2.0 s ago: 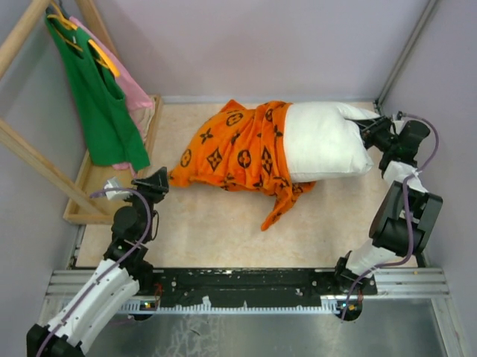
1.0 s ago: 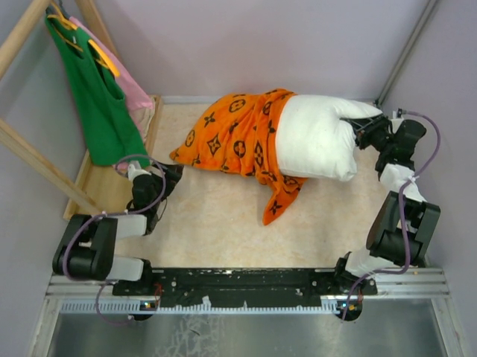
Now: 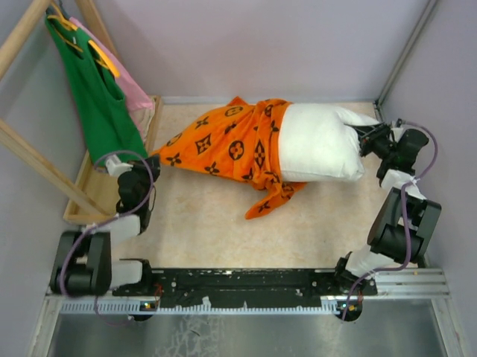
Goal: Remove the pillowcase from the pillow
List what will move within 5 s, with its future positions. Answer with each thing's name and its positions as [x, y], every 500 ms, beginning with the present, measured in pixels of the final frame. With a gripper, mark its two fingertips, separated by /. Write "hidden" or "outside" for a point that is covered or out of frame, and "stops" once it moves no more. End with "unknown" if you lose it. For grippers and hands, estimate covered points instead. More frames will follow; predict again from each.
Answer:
white pillow: [292, 142] [280, 152] [261, 151] [252, 151] [250, 148] [261, 151] [261, 150] [256, 150] [258, 151] [266, 153] [273, 153]
orange patterned pillowcase: [234, 148] [220, 165] [208, 163] [204, 162] [202, 162] [206, 162] [207, 161] [204, 161] [203, 163] [206, 164] [211, 162]
robot's left gripper: [155, 154]/[155, 154] [133, 181]/[137, 176] [116, 159]/[134, 146] [171, 133]/[194, 131] [187, 133]/[195, 132] [168, 143]/[168, 143] [154, 143]/[178, 138] [181, 93]/[205, 93] [206, 119]/[211, 119] [183, 126]/[183, 126] [198, 120]/[223, 126]
robot's right gripper: [344, 127]/[343, 130] [325, 135]/[325, 138] [301, 132]/[303, 134] [293, 138]/[296, 139] [294, 136]/[297, 137] [319, 130]/[319, 133] [309, 132]/[310, 134] [300, 134]/[302, 136] [301, 134]/[303, 136] [317, 145]/[318, 147] [325, 137]/[326, 140]

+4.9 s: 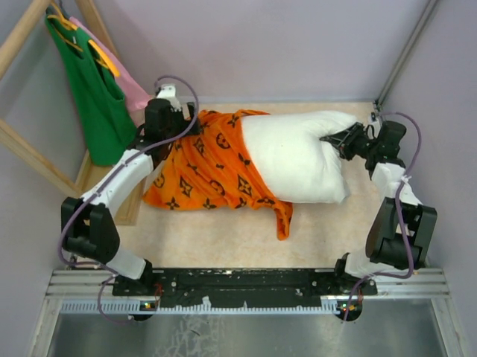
white pillow: [273, 155] [273, 147] [269, 147] [266, 146] [266, 145] [266, 146] [267, 147] [270, 155] [269, 149] stops
orange patterned pillowcase: [209, 165] [216, 152] [213, 152] [207, 150] [207, 150] [208, 152] [204, 154] [205, 169] [208, 169] [205, 168] [200, 169]
robot's left gripper: [175, 122]/[200, 121] [245, 179]/[264, 192] [254, 182]/[267, 188] [202, 186]/[202, 186] [183, 170]/[208, 171] [204, 108]/[230, 110] [210, 110]/[211, 111] [192, 138]/[192, 138] [194, 167]/[222, 167] [142, 135]/[167, 126] [178, 149]/[178, 149]
robot's right gripper: [322, 139]/[323, 142] [324, 138]/[325, 141] [321, 136]/[323, 139] [321, 138]/[322, 140] [320, 138]/[322, 140] [318, 138]/[320, 141] [319, 139]/[321, 141] [319, 140]/[321, 143] [313, 122]/[315, 124] stops

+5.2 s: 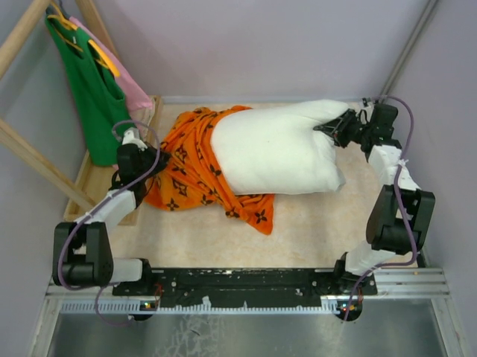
white pillow: [268, 151] [272, 152] [273, 146] [274, 139] [280, 134] [279, 132] [276, 141] [273, 155] [287, 134] [285, 130] [278, 125]
orange patterned pillowcase: [198, 170] [198, 169] [207, 159] [216, 147] [221, 139] [226, 133] [218, 146] [205, 168] [227, 136] [226, 134] [219, 143]
robot's left gripper: [166, 155]/[166, 155] [141, 167]/[157, 157] [186, 145]/[210, 145] [165, 161]/[165, 161] [156, 160]/[177, 155] [197, 141]/[206, 140] [185, 152]/[185, 152] [159, 183]/[159, 183] [150, 155]/[174, 146] [197, 110]/[218, 115] [202, 133]/[202, 133]
robot's right gripper: [317, 129]/[318, 131] [319, 131]/[321, 133] [325, 129]/[327, 131] [325, 128]/[327, 131] [334, 127]/[336, 130] [331, 128]/[333, 130] [335, 126]/[336, 130] [323, 138]/[324, 141] [344, 130]/[345, 134] [338, 124]/[340, 127] [325, 105]/[327, 107]

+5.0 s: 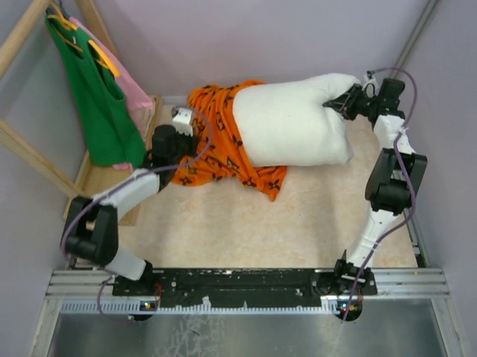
white pillow: [277, 124] [273, 141] [270, 144] [273, 136] [270, 136] [264, 139] [265, 139] [267, 137] [264, 129] [260, 138] [273, 138]
orange patterned pillowcase: [218, 144] [211, 186] [199, 178] [202, 168] [200, 170] [193, 176] [190, 178] [191, 177] [190, 176] [187, 176] [195, 166]
robot's left gripper: [201, 138]/[201, 138] [206, 185]/[206, 185] [166, 180]/[167, 180] [150, 143]/[173, 135] [181, 125]/[202, 123] [179, 131]/[179, 131] [134, 160]/[152, 144] [120, 123]/[142, 110] [192, 125]/[210, 124] [167, 134]/[168, 133] [150, 116]/[175, 110]
robot's right gripper: [322, 106]/[323, 108] [305, 115]/[307, 117] [309, 117]/[310, 120] [311, 111]/[312, 114] [302, 113]/[303, 115] [302, 114]/[302, 116] [301, 117]/[300, 119] [306, 115]/[305, 117] [295, 104]/[295, 106] [299, 127]/[300, 130] [314, 118]/[315, 121]

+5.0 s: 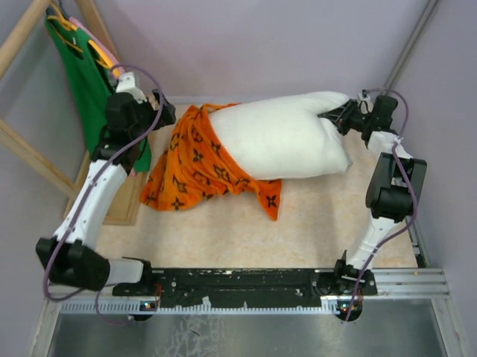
white pillow: [274, 138] [274, 127] [272, 126] [274, 124] [279, 123] [269, 123] [269, 131] [281, 138] [282, 136] [275, 133] [278, 135]
orange patterned pillowcase: [196, 165] [205, 141] [201, 141] [203, 142] [206, 143] [203, 144] [203, 148] [206, 154] [208, 153] [203, 150] [200, 151]
robot's left gripper: [149, 114]/[174, 108] [220, 176]/[244, 182] [223, 149]/[248, 154] [199, 176]/[199, 176] [195, 151]/[221, 152] [201, 81]/[224, 82] [180, 108]/[201, 104] [172, 123]/[193, 117] [181, 138]/[206, 136] [210, 177]/[231, 178] [186, 181]/[190, 180]
robot's right gripper: [318, 117]/[318, 120] [319, 116]/[320, 118] [316, 115]/[317, 118] [326, 103]/[327, 106] [331, 107]/[331, 110] [315, 108]/[317, 110] [326, 120]/[327, 122] [337, 120]/[337, 123] [332, 120]/[333, 122] [321, 119]/[322, 121] [341, 115]/[341, 119]

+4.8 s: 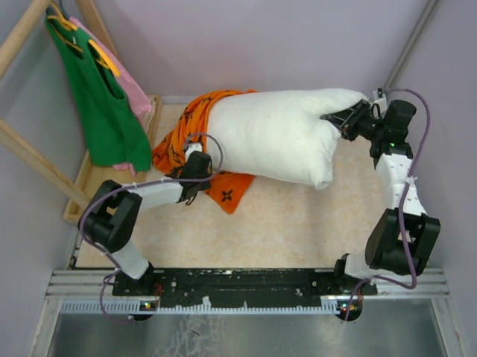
white pillow: [274, 134] [285, 138] [294, 140] [284, 140] [279, 139] [283, 124] [281, 126] [279, 132] [279, 129] [281, 121] [294, 115]
orange patterned pillowcase: [199, 149] [202, 156] [217, 147] [215, 150] [212, 150] [210, 147] [205, 158] [205, 168] [209, 167] [201, 164] [196, 160]
robot's left gripper: [199, 181]/[206, 180] [174, 176]/[180, 173] [139, 152]/[164, 142] [207, 93]/[231, 98] [209, 97]/[209, 97] [191, 110]/[191, 110] [168, 119]/[189, 115] [183, 139]/[207, 139] [203, 190]/[224, 191] [179, 181]/[180, 180] [173, 177]/[173, 176]
robot's right gripper: [323, 117]/[324, 120] [351, 123]/[351, 126] [362, 132]/[361, 136] [339, 134]/[340, 137] [332, 129]/[333, 131] [340, 90]/[340, 91] [341, 89]/[340, 89] [327, 96]/[328, 98] [330, 99]/[332, 101] [333, 53]/[332, 56] [342, 69]/[340, 68]

